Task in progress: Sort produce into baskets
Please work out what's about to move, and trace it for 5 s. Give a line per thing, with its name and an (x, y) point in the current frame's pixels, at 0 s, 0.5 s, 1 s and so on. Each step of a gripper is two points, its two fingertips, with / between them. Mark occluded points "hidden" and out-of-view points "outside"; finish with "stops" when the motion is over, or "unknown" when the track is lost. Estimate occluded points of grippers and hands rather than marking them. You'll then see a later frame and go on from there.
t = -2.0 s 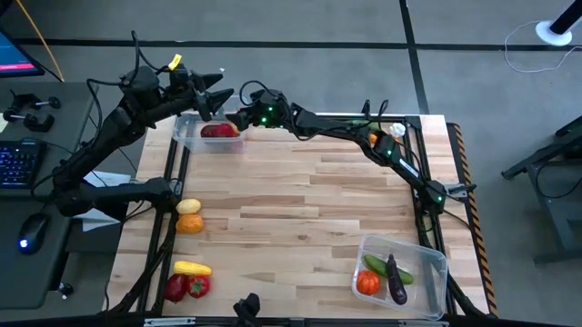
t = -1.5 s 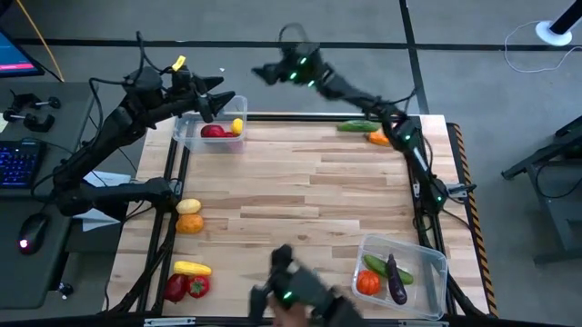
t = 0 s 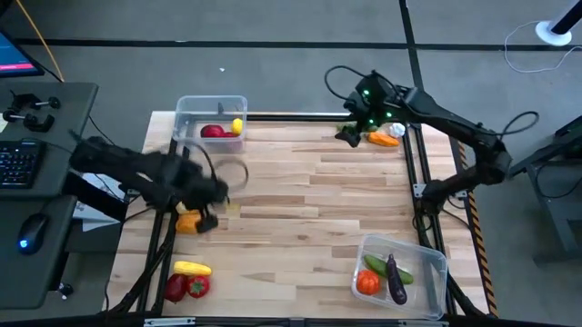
red bell pepper: (198, 286) (198, 286) (198, 286) (198, 286) hidden hidden (230, 170) (228, 150) (227, 130) (226, 122) (225, 121)
yellow corn cob: (192, 269) (192, 269) (192, 269) (192, 269) (200, 254) stops
robot's left gripper: (204, 205)/(212, 226) (190, 252)/(189, 280) (192, 275)/(188, 304) (197, 272)/(196, 299) (200, 273)/(200, 294) (209, 265)/(209, 285) (213, 123)/(226, 136) (191, 94)/(209, 103) (200, 94)/(219, 104) (208, 117)/(227, 128) (204, 217)/(215, 236)
robot's right gripper: (335, 137)/(345, 122) (333, 144)/(339, 129) (325, 159)/(333, 145) (325, 166)/(333, 150) (325, 167)/(333, 150) (330, 171)/(338, 153) (329, 157)/(342, 142) stops

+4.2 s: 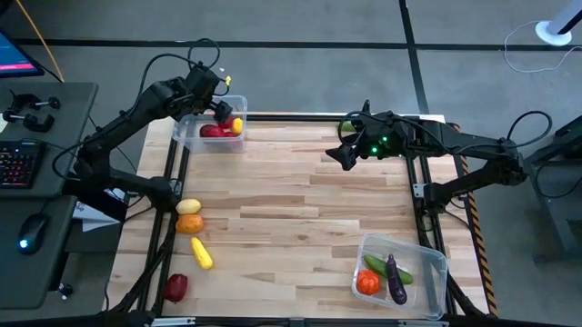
dark red onion: (176, 287) (176, 287) (176, 287) (176, 287) (176, 289) (176, 290) (184, 292) hidden (221, 136) (212, 108) (218, 107)
robot's left gripper: (200, 94)/(221, 105) (221, 151)/(235, 167) (180, 242)/(186, 265) (161, 263)/(166, 287) (173, 281)/(188, 300) (163, 288)/(184, 302) (177, 285)/(198, 295) (191, 287)/(203, 298) (230, 183)/(240, 195) (205, 109)/(222, 113) (207, 108)/(224, 111)
robot's right gripper: (327, 151)/(341, 140) (328, 153)/(343, 141) (330, 155)/(344, 142) (330, 154)/(344, 141) (330, 154)/(345, 141) (331, 155)/(345, 141) (332, 157)/(346, 142) (333, 157)/(347, 143) (332, 153)/(349, 143) (335, 139)/(354, 132) (337, 137)/(356, 125)

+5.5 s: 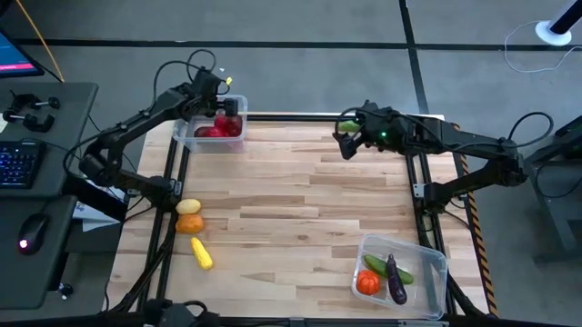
yellow corn cob: (202, 253) (202, 253) (202, 253) (202, 253) hidden hidden hidden hidden (337, 168) (368, 213) (375, 229)
orange pumpkin: (189, 223) (189, 223) (189, 223) (189, 223) (189, 223) (189, 223) (192, 222) (199, 213) stops
robot's left gripper: (212, 107)/(231, 108) (227, 104)/(242, 110) (244, 136)/(253, 146) (208, 211)/(212, 229) (202, 235)/(194, 257) (208, 244)/(201, 266) (213, 249)/(210, 257) (251, 194)/(248, 202) (324, 155)/(327, 163) (377, 208)/(377, 219) (380, 229)/(380, 240)
robot's right gripper: (334, 134)/(352, 120) (325, 121)/(342, 110) (314, 126)/(332, 123) (302, 146)/(316, 137) (305, 147)/(320, 138) (306, 148)/(321, 139) (318, 138)/(333, 128) (360, 120)/(372, 111) (376, 110)/(390, 103) (372, 115)/(387, 109) (372, 117)/(388, 113)

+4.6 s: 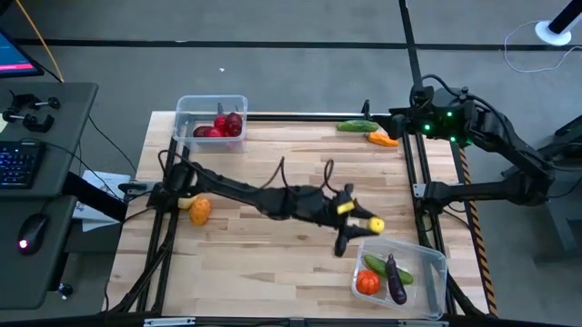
yellow corn cob: (376, 224) (375, 231) (374, 237) (374, 243) (375, 250) (376, 255) stops
purple eggplant: (396, 281) (395, 280) (394, 280) (396, 280) (402, 281) (408, 282) stops
robot's left gripper: (380, 218)/(379, 229) (380, 226)/(380, 237) (378, 238)/(379, 248) (378, 233)/(379, 243) (379, 232)/(378, 253) (350, 200)/(349, 221) (271, 192)/(276, 210) (214, 212)/(226, 225) (194, 202)/(208, 215) stops
robot's right gripper: (373, 117)/(388, 111) (372, 117)/(388, 113) (371, 117)/(387, 113) (371, 117)/(387, 113) (371, 118)/(387, 113) (372, 121)/(389, 116) (375, 128)/(393, 122) (370, 129)/(389, 123) (364, 131)/(384, 124) stops

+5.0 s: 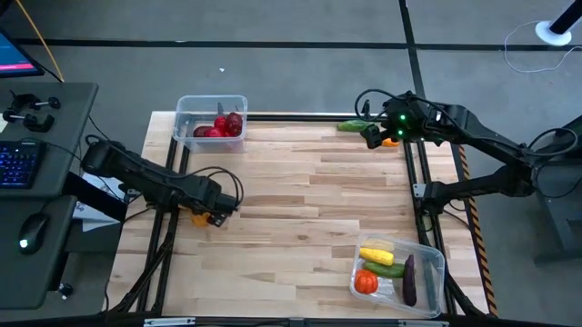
orange pumpkin: (201, 213) (210, 225) (276, 230) (342, 235) (374, 243) (378, 242) (381, 253) (388, 276) (392, 290) stops
robot's left gripper: (192, 206)/(208, 216) (205, 218)/(219, 227) (275, 204)/(281, 212) (351, 205)/(350, 223) (389, 242)/(385, 261) (386, 237)/(385, 258) (387, 233)/(385, 255) (383, 229)/(381, 256) (312, 192)/(311, 216) (283, 197)/(288, 216) (281, 191)/(286, 209)
robot's right gripper: (361, 133)/(380, 125) (361, 133)/(380, 126) (359, 134)/(375, 125) (369, 135)/(382, 127) (369, 135)/(382, 127) (369, 135)/(382, 127) (369, 134)/(382, 126) (369, 133)/(383, 125) (370, 131)/(385, 124) (361, 142)/(380, 135) (351, 150)/(370, 140)

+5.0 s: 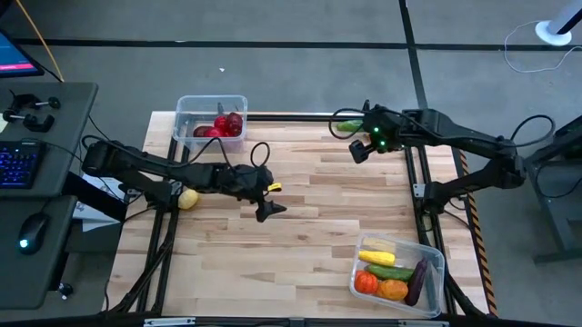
robot's left gripper: (281, 191)/(286, 209) (278, 205)/(280, 222) (270, 205)/(275, 221) (259, 204)/(266, 220) (259, 184)/(270, 198) (265, 153)/(278, 158) (271, 124)/(278, 129) (279, 139)/(283, 146) (285, 112)/(286, 120) (285, 107)/(286, 116) (285, 106)/(286, 115)
robot's right gripper: (351, 150)/(370, 140) (358, 151)/(377, 141) (358, 149)/(379, 141) (366, 140)/(389, 139) (349, 134)/(371, 131) (338, 153)/(355, 141) (344, 161)/(365, 162) (337, 159)/(358, 160) (364, 141)/(378, 149) (382, 139)/(382, 139) (385, 139)/(385, 139)

